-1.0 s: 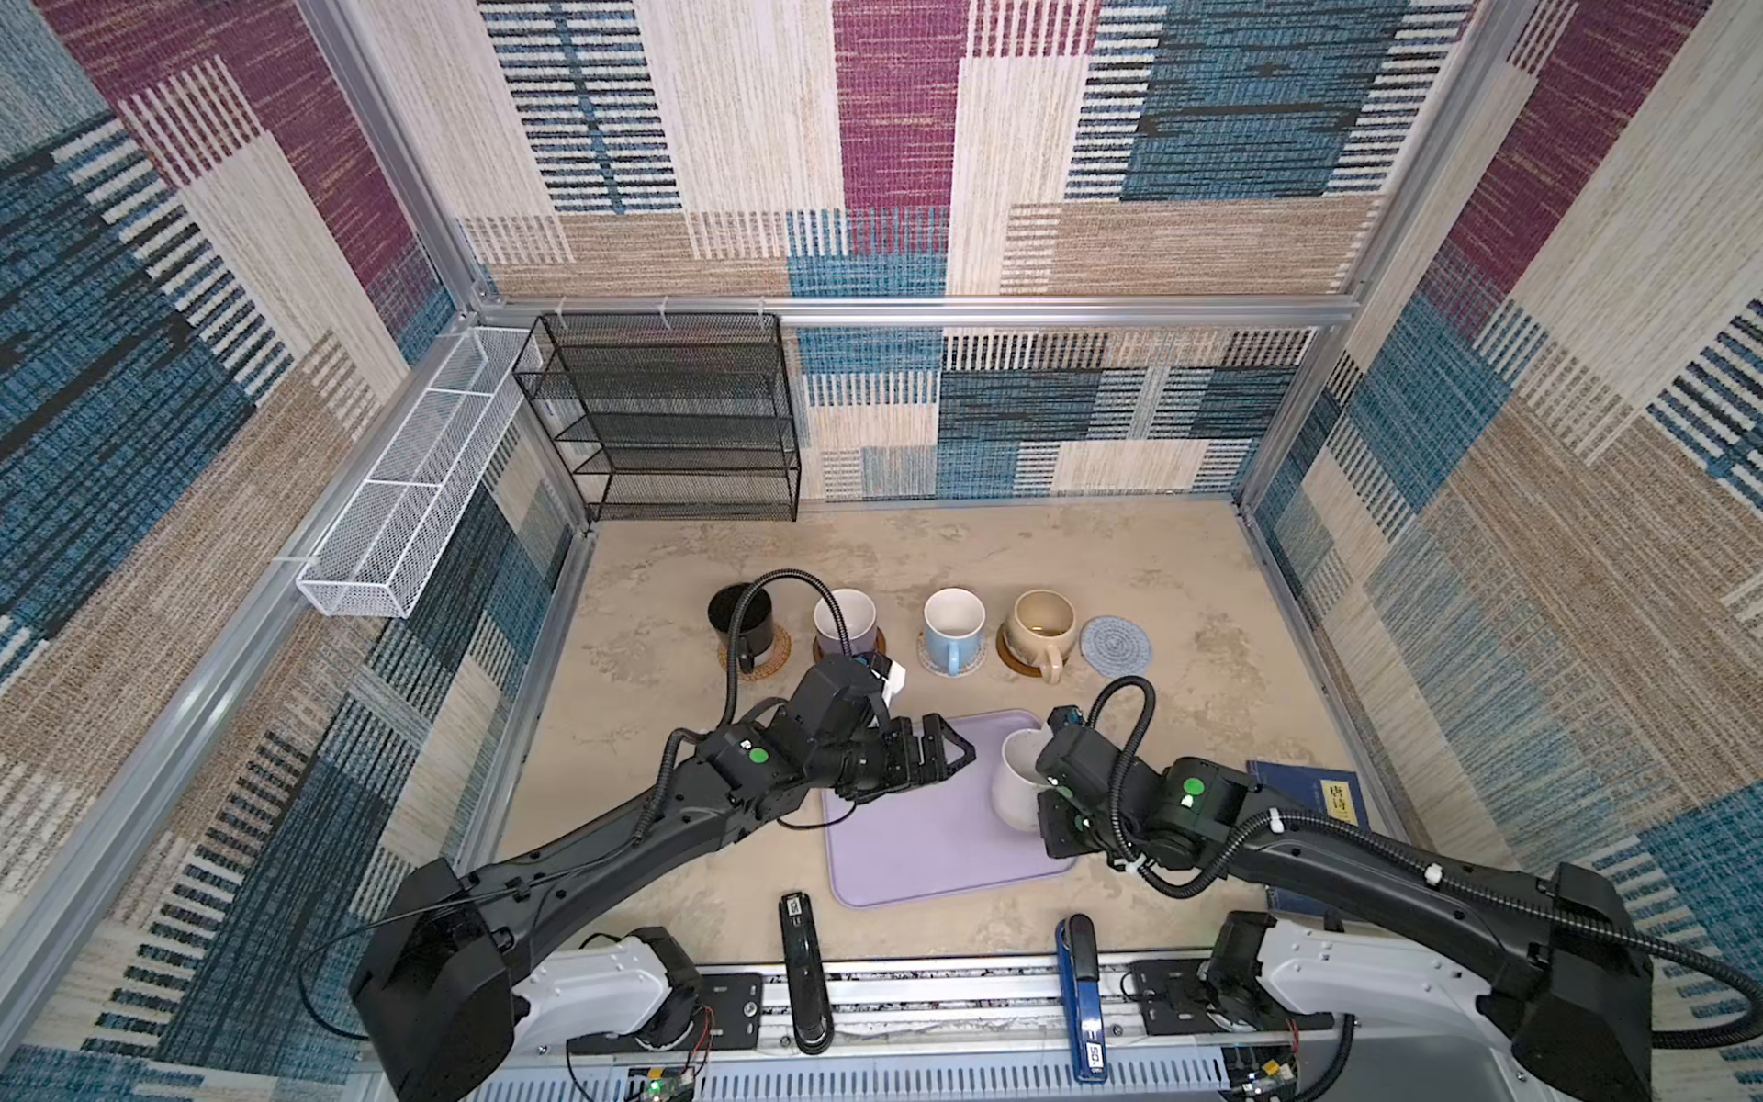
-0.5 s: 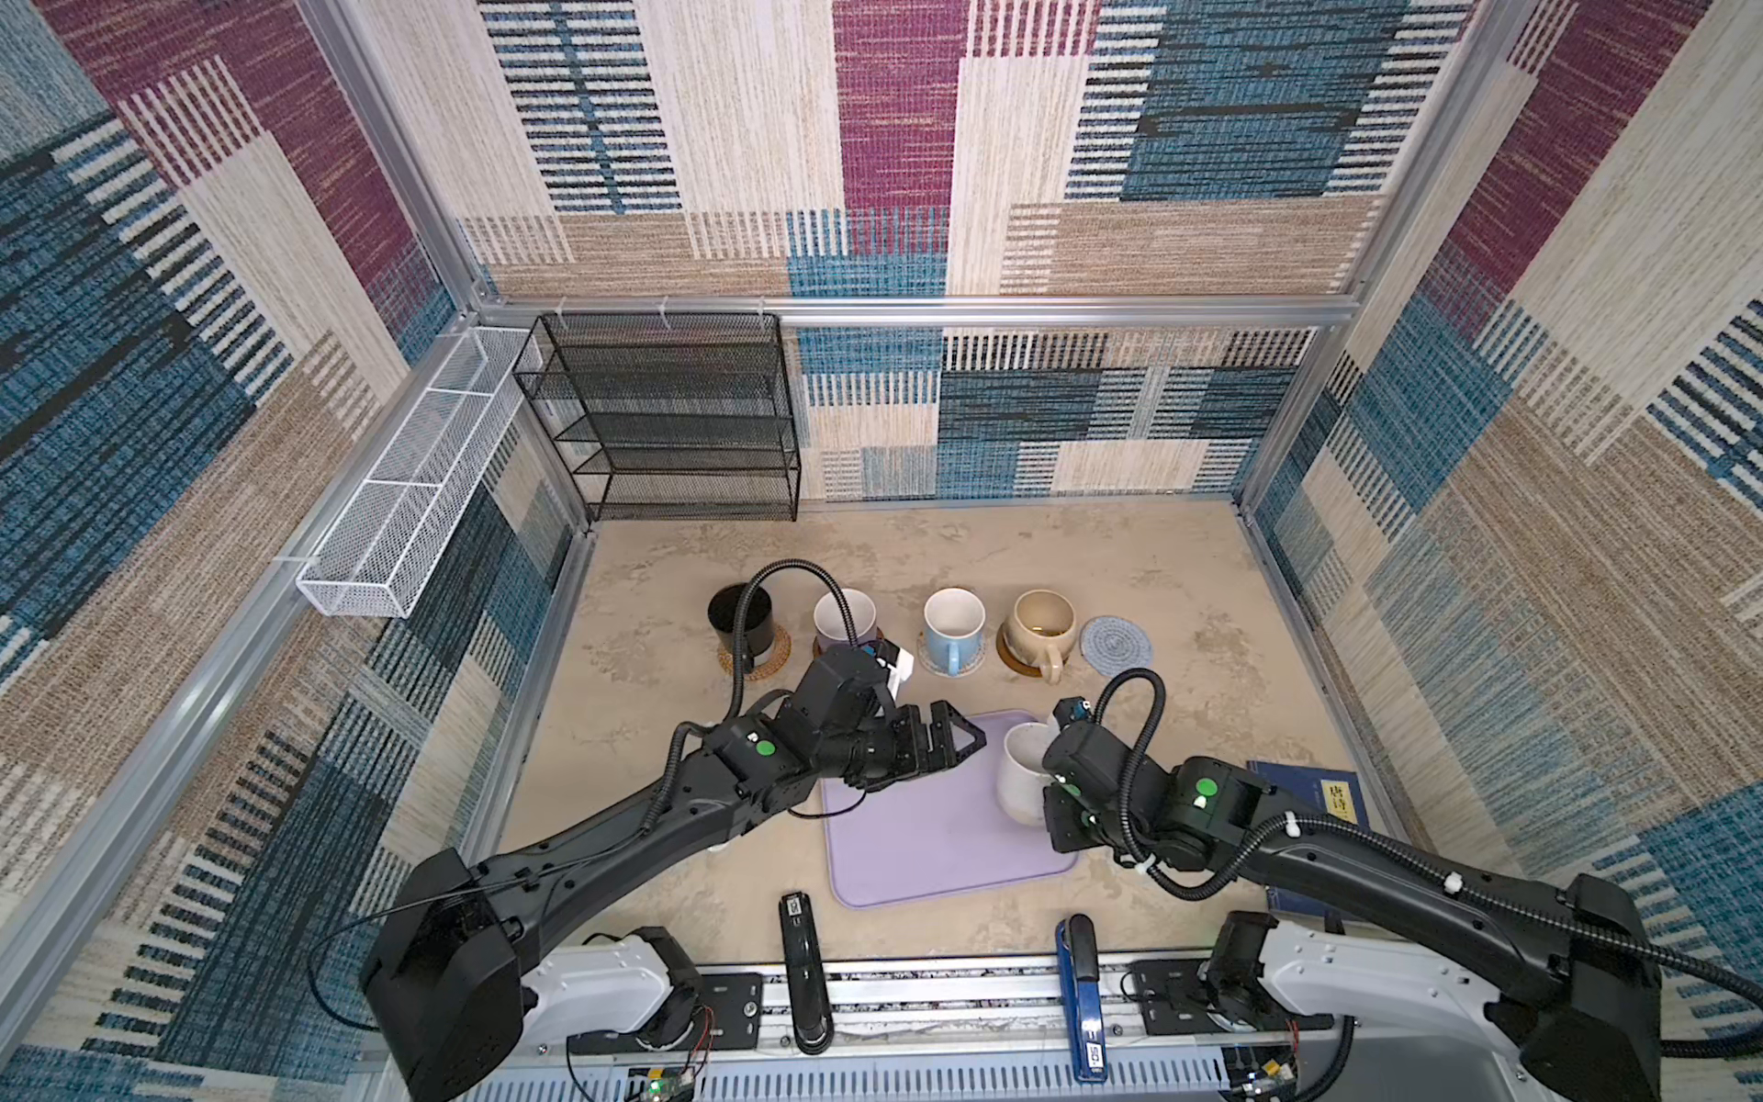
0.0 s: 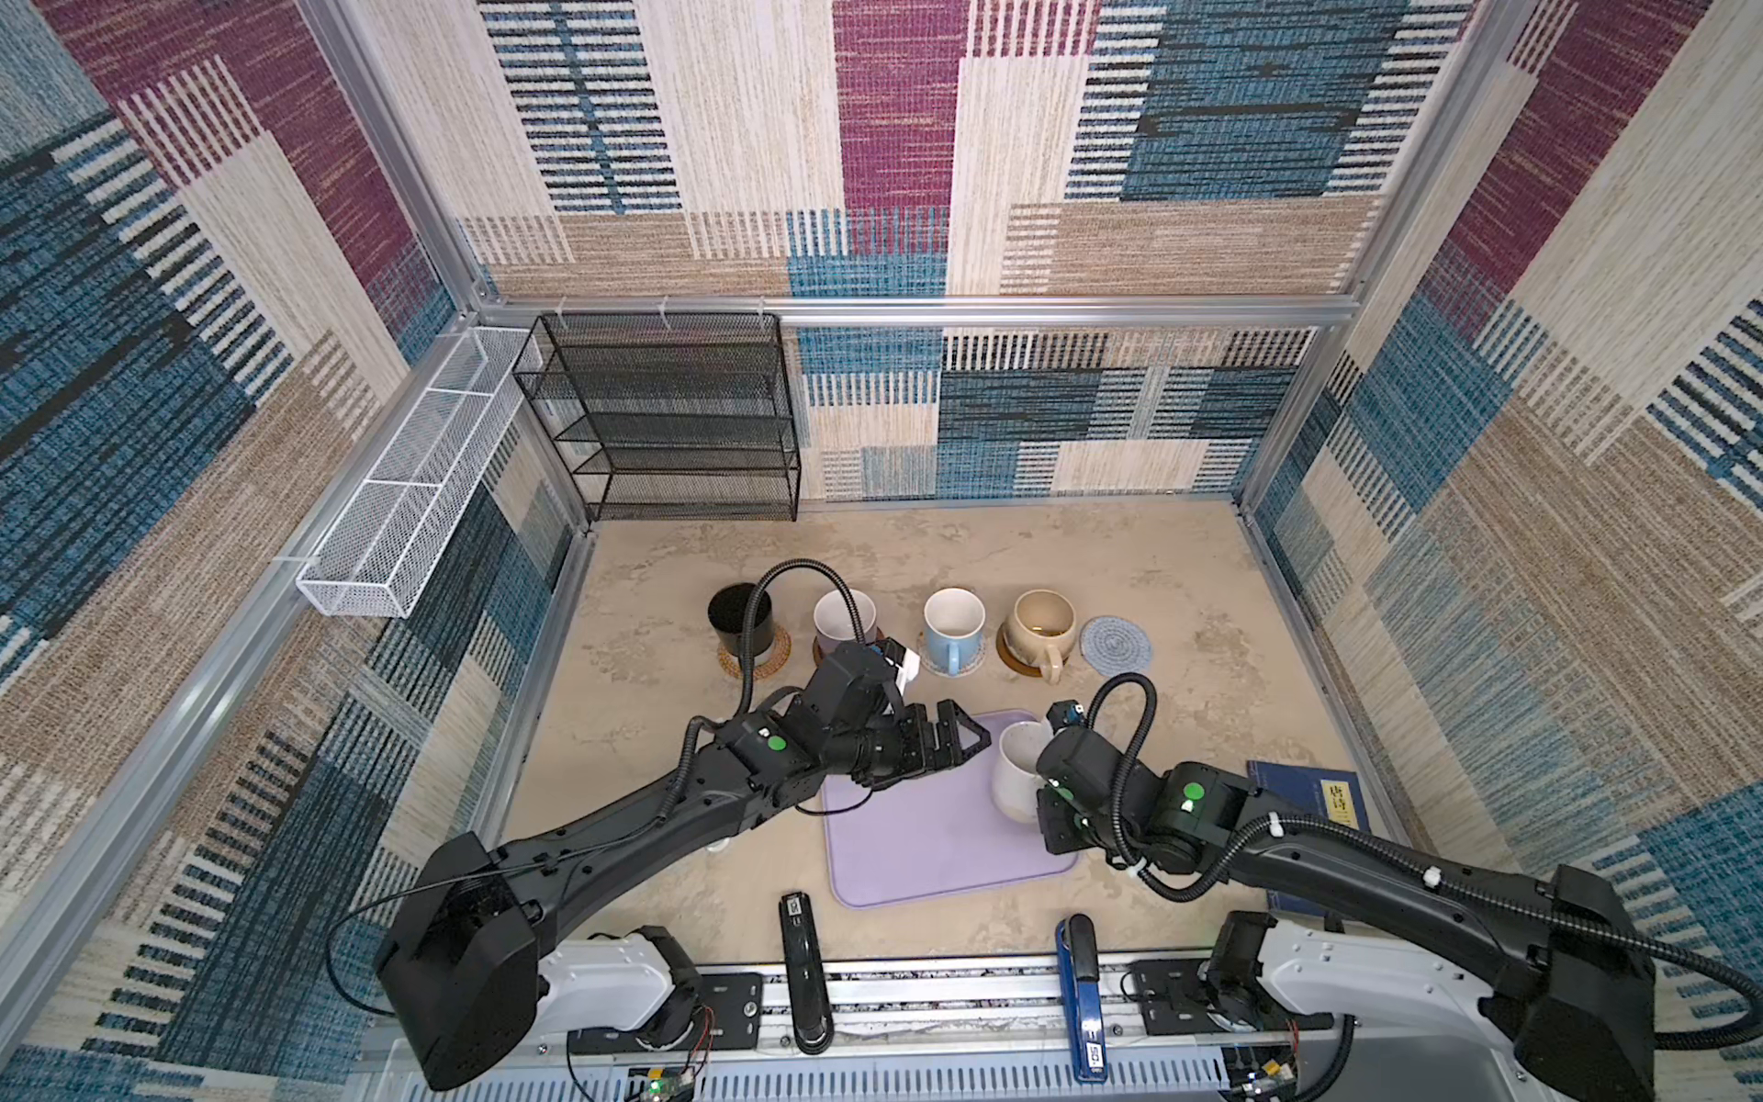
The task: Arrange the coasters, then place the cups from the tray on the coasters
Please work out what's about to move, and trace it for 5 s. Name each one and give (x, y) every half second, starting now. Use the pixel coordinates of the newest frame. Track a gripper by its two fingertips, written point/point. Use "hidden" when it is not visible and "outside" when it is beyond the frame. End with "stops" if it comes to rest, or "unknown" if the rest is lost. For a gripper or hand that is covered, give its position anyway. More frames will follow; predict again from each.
white mug: (1025, 771) (1018, 779) (1013, 774) (1011, 774) (1011, 769) (1018, 750) (1057, 707) (1107, 649) (1143, 597) stops
robot's left gripper: (931, 759)/(989, 739) (928, 766)/(985, 746) (924, 768)/(982, 749) (923, 770)/(981, 750) (923, 769)/(981, 750) (927, 765)/(984, 745) (951, 724)/(1008, 708) (974, 684)/(1035, 672) (993, 660)/(1054, 653) (1003, 650)/(1064, 643) (1005, 648)/(1068, 641)
robot's right gripper: (1040, 811)/(1054, 808) (1033, 836)/(1047, 834) (1022, 824)/(1038, 822) (1019, 824)/(1042, 821) (1022, 817)/(1035, 815) (1024, 806)/(1039, 803) (1059, 758)/(1074, 758) (1103, 698)/(1119, 699) (1149, 641)/(1165, 642) stops

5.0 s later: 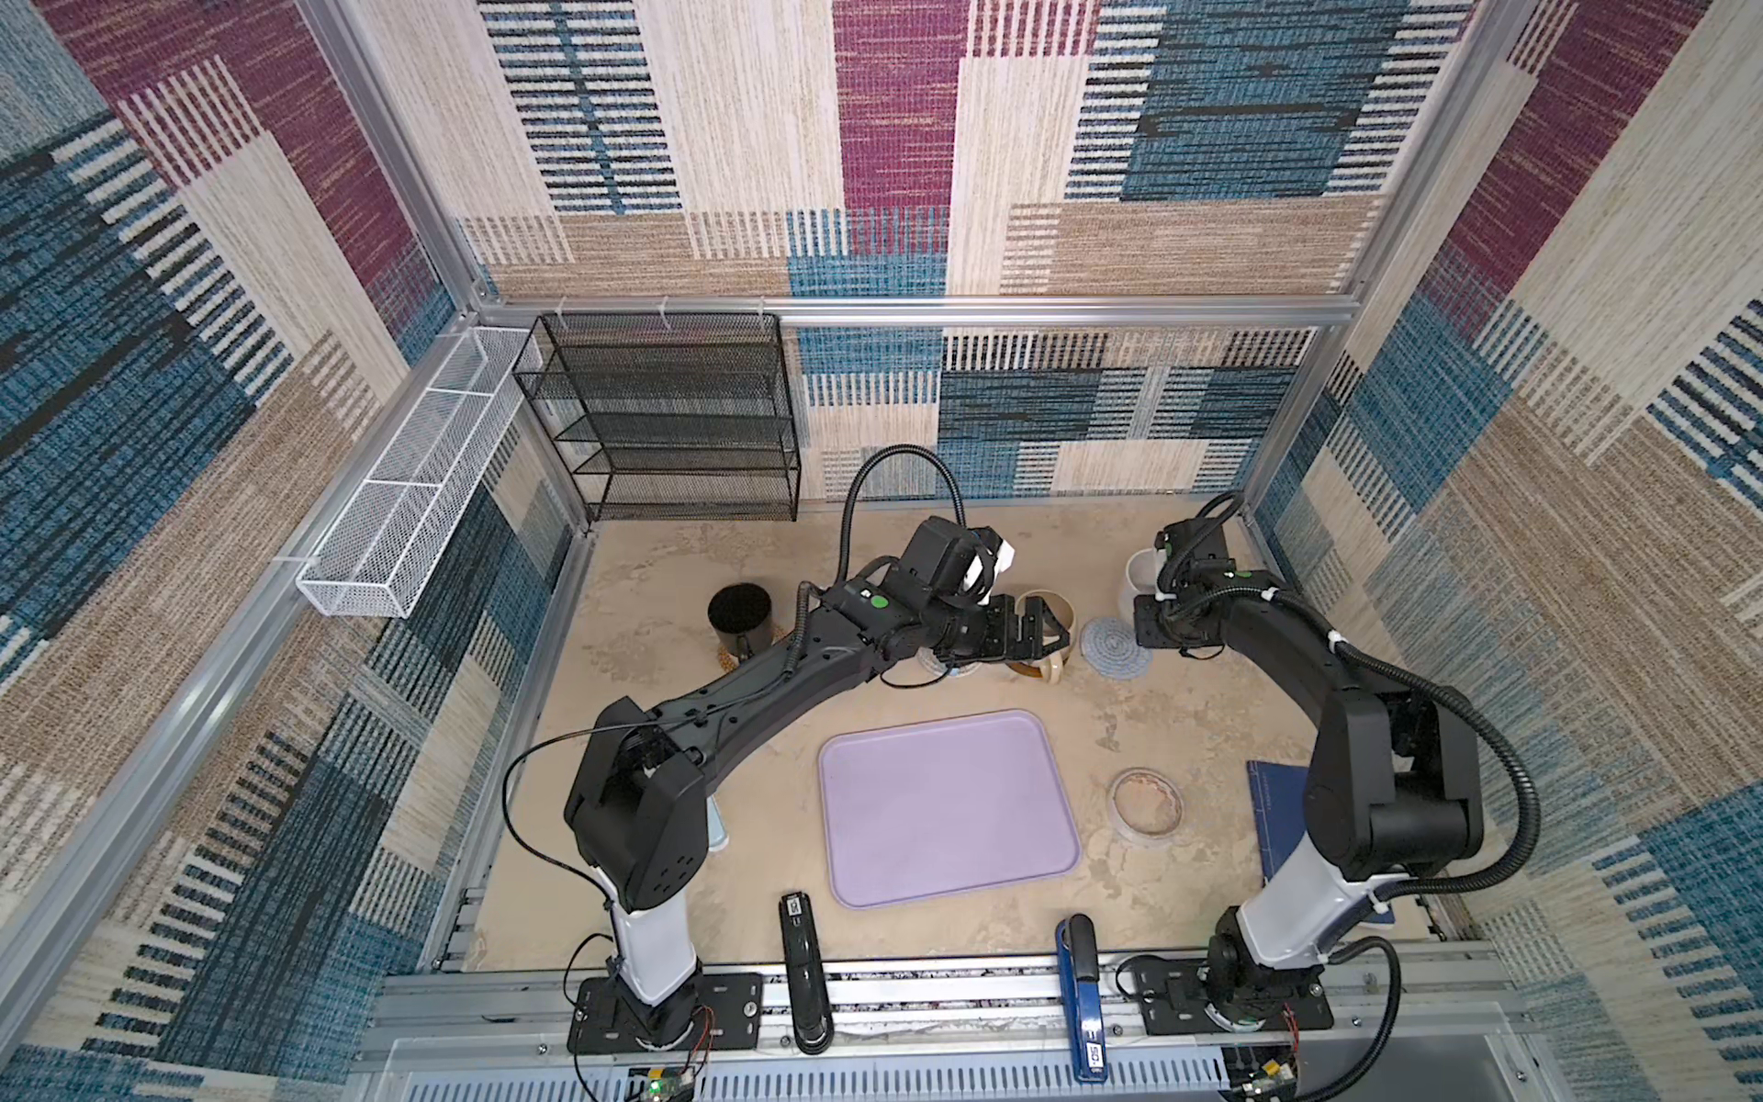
white mug: (1149, 587) (1129, 609) stops
robot's left gripper: (1006, 647)/(1068, 640) (1004, 652)/(1066, 644) (1003, 655)/(1065, 647) (1002, 657)/(1064, 648) (1000, 661)/(1061, 652) (998, 660)/(1059, 651) (992, 660)/(1054, 651) (852, 634)/(921, 634) (716, 667)/(793, 667) (664, 688)/(738, 686) (657, 676)/(727, 672)
robot's right gripper: (1151, 629)/(1165, 629) (1135, 650)/(1149, 650) (1131, 665)/(1145, 664) (1129, 666)/(1142, 665) (1127, 663)/(1141, 662) (1122, 657)/(1138, 657) (1113, 631)/(1170, 632) (1150, 583)/(1228, 592) (1164, 646)/(1241, 663) (1159, 661)/(1234, 676) (1156, 644)/(1230, 656)

